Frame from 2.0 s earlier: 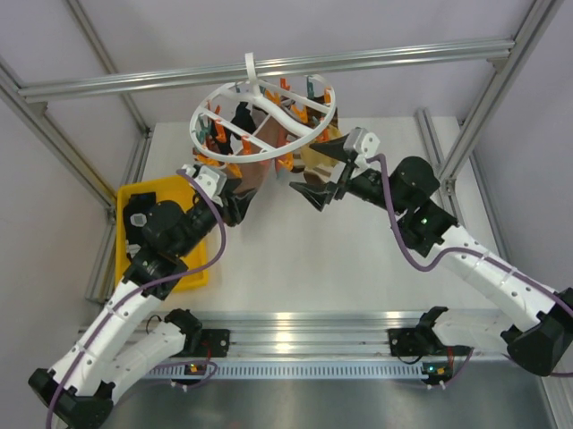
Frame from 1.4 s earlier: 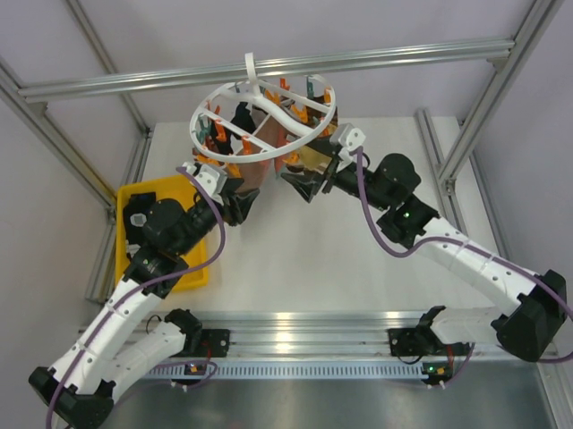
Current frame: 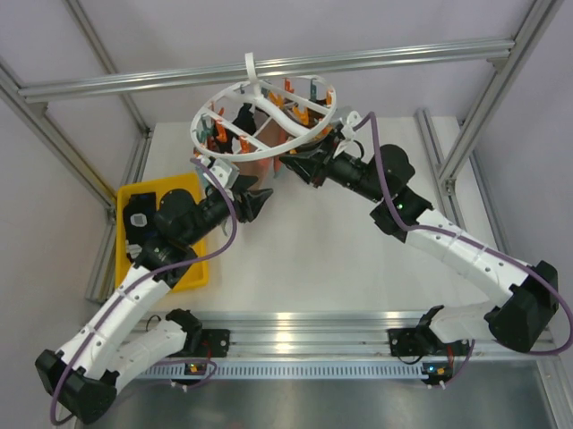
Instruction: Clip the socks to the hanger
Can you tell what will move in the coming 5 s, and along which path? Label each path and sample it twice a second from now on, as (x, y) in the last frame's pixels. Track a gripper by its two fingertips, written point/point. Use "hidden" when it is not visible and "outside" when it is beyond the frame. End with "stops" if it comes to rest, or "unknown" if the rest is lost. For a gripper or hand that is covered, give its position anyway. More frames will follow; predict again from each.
robot's left gripper: (258, 177)/(271, 189) (270, 165)/(285, 179) (275, 159)/(290, 174) (285, 160)/(287, 162) (291, 167)/(294, 168) (286, 166)/(289, 169) (280, 166)/(284, 169) (280, 167)/(283, 170) (279, 170)/(284, 174) (279, 174)/(291, 186) (287, 165)/(292, 168)
robot's right gripper: (279, 156)/(282, 152) (275, 160)/(282, 150) (274, 159)/(279, 152) (276, 156)/(281, 149) (279, 158)/(290, 146) (278, 156)/(288, 147) (272, 160)/(280, 149) (269, 163)/(279, 150) (272, 157)/(274, 154) stops

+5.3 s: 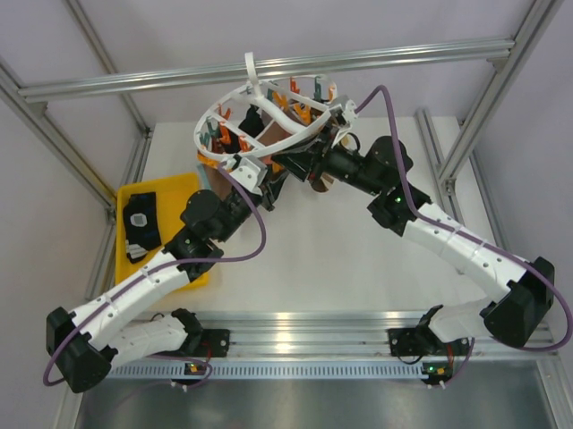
black sock with grey patches: (141, 226) (141, 226) (141, 226) hidden (141, 226) (141, 226) (142, 224) (149, 217) (168, 234) (166, 231) (165, 229)
black sock with grey patches: (141, 228) (141, 228) (141, 228) hidden (141, 228) (141, 228) (142, 226) (150, 216) (170, 234) (168, 232) (166, 230)
robot's left gripper: (286, 164)/(290, 167) (285, 163)/(290, 166) (258, 178)/(274, 190) (193, 201)/(214, 203) (151, 221)/(171, 214) (140, 222)/(164, 218) (140, 212)/(153, 211) (157, 183)/(157, 183) (176, 233)/(176, 233) (177, 274)/(177, 274) (173, 263)/(173, 263)
robot's right gripper: (273, 154)/(276, 150) (271, 154)/(274, 150) (271, 155)/(275, 151) (275, 154)/(278, 150) (279, 153)/(282, 149) (280, 154)/(283, 150) (286, 152)/(288, 148) (288, 151)/(291, 147) (292, 150)/(295, 147) stops

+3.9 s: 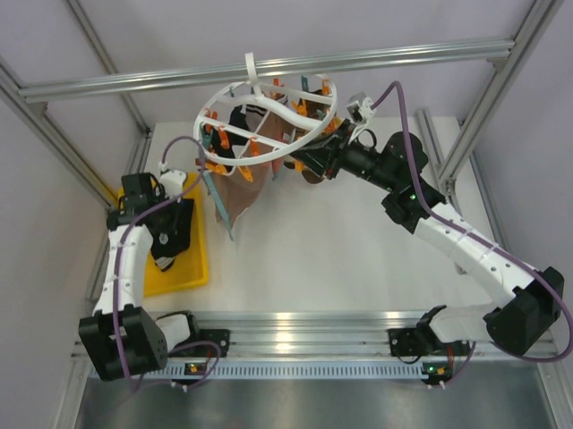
black sock with grey patches: (168, 234) (167, 232) (165, 229) (163, 227) (161, 237) (159, 234) (159, 230) (159, 229) (158, 227) (155, 220) (160, 235)
black sock with grey patches: (170, 234) (168, 232) (167, 230) (165, 228) (163, 239) (162, 237) (162, 234) (162, 232) (161, 232) (160, 225) (164, 237)
robot's left gripper: (174, 223)/(174, 223) (177, 272)/(177, 272) (174, 266)/(174, 266) (175, 227)/(175, 227) (168, 234)/(180, 239) (158, 211)/(173, 214) (154, 201)/(170, 204) (152, 202)/(164, 204) (156, 203)/(156, 203) (141, 181)/(141, 181) (159, 228)/(159, 228)

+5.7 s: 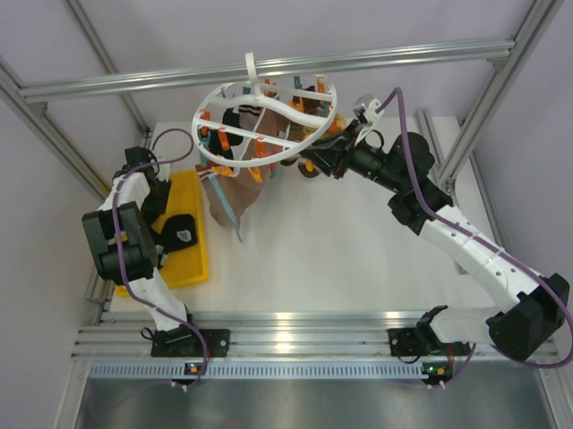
black sock with grey patches: (158, 232) (158, 230) (153, 218) (151, 209) (158, 215) (164, 222) (164, 224) stops
black sock with grey patches: (165, 238) (165, 238) (163, 239) (162, 240) (163, 241) (164, 244) (164, 248) stops
robot's left gripper: (151, 211)/(162, 213) (155, 211)/(159, 212) (142, 191)/(142, 191) (129, 173)/(129, 173) (166, 226)/(166, 226) (173, 236)/(174, 237) (156, 229)/(172, 232) (157, 233)/(173, 236) (164, 238)/(164, 238) (148, 201)/(157, 203) (140, 241)/(161, 244)

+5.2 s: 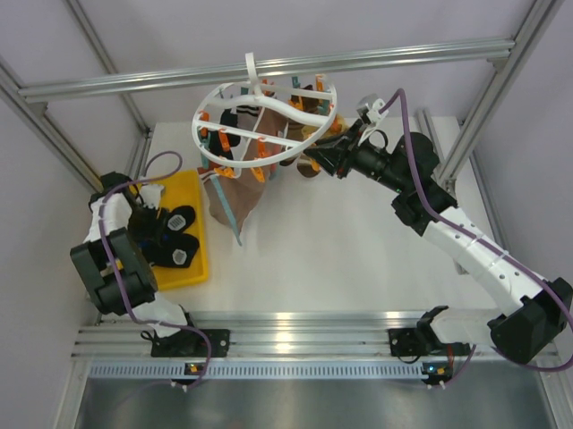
black sock with grey patches: (160, 227) (162, 227) (162, 217) (173, 215) (207, 230) (234, 214) (278, 235) (301, 242) (302, 229) (302, 223) (302, 219)
robot's left gripper: (143, 241)/(162, 244) (158, 245)/(160, 245) (148, 217)/(148, 217) (163, 190)/(163, 190) (199, 202)/(199, 202) (213, 181)/(213, 181) (280, 212)/(280, 212) (300, 212)/(300, 212) (299, 197)/(299, 197) (300, 193)/(300, 193) (298, 189)/(298, 189)

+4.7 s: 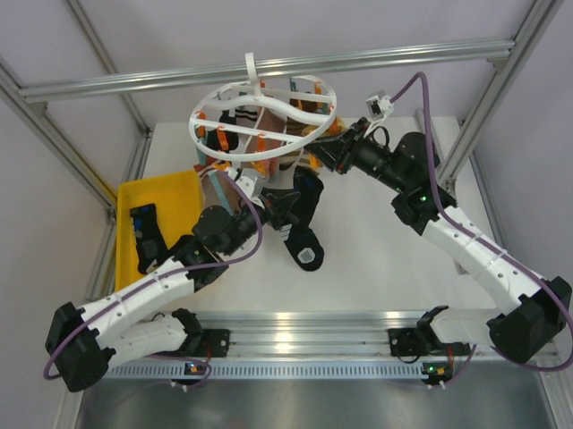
black sock with grey patches: (302, 220) (302, 219) (301, 216) (301, 211) (300, 206) (305, 199) (316, 189) (315, 182) stops
robot's left gripper: (298, 191)/(298, 191) (299, 190)/(299, 190) (299, 183)/(299, 183) (298, 176)/(298, 176) (299, 176)/(299, 176) (300, 176)/(304, 178) (279, 187)/(290, 198) (273, 188)/(287, 202) (274, 185)/(288, 198) (257, 182)/(270, 194) (204, 173)/(220, 181)
robot's right gripper: (306, 144)/(310, 142) (305, 145)/(309, 142) (305, 146)/(308, 143) (305, 146)/(308, 143) (302, 149)/(309, 143) (301, 153)/(308, 146) (320, 139)/(328, 134) (320, 153)/(336, 141) (332, 163)/(345, 147) (320, 172)/(329, 159) (326, 180)/(336, 167)

